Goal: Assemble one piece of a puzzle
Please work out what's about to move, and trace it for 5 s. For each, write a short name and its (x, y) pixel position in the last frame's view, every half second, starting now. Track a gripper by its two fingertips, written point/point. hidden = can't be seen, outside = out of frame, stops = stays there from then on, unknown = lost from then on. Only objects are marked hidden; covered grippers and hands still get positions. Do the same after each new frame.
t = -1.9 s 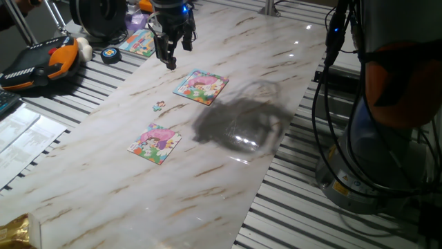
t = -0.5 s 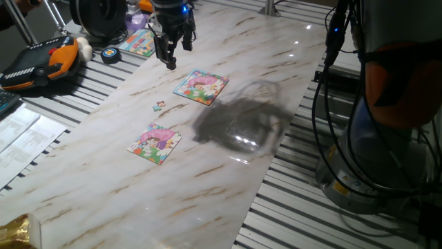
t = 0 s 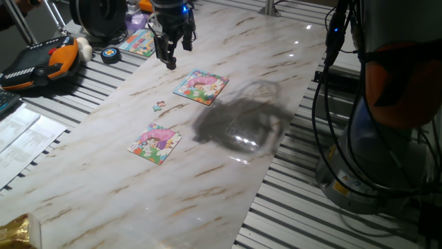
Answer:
gripper: (171, 67)/(188, 49) (171, 67)/(188, 49) (174, 66)/(185, 54) (178, 64)/(181, 60) (178, 63)/(178, 63) (176, 67)/(176, 67) (175, 73)/(175, 73) (173, 77)/(173, 77) (170, 80)/(170, 80) stops

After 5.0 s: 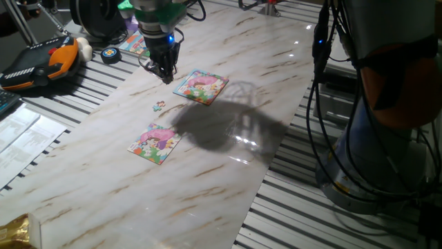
gripper: (168, 80)/(168, 80) (168, 83)/(168, 83) (168, 86)/(168, 86) (167, 89)/(167, 89) (167, 88)/(167, 88) (168, 92)/(168, 92) (171, 87)/(171, 87) (171, 87)/(171, 87) (168, 82)/(168, 82) (166, 89)/(167, 88) (159, 102)/(168, 94)

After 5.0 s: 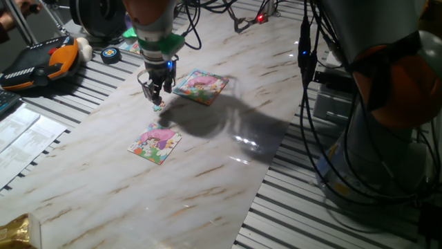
gripper: (158, 103)/(168, 94) (157, 109)/(166, 99) (155, 112)/(166, 101) stops

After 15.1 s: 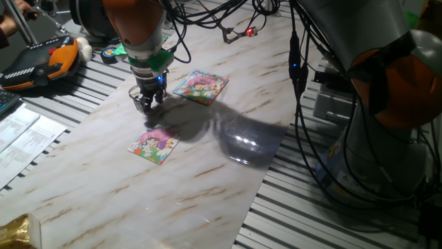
gripper: (150, 115)/(160, 104) (149, 116)/(160, 104) (150, 116)/(160, 105) (150, 118)/(160, 106) (150, 118)/(160, 106) (150, 117)/(159, 107) (152, 113)/(157, 107) (152, 103)/(157, 97) (155, 97)/(156, 96) (156, 95)/(156, 95) (157, 91)/(157, 91)

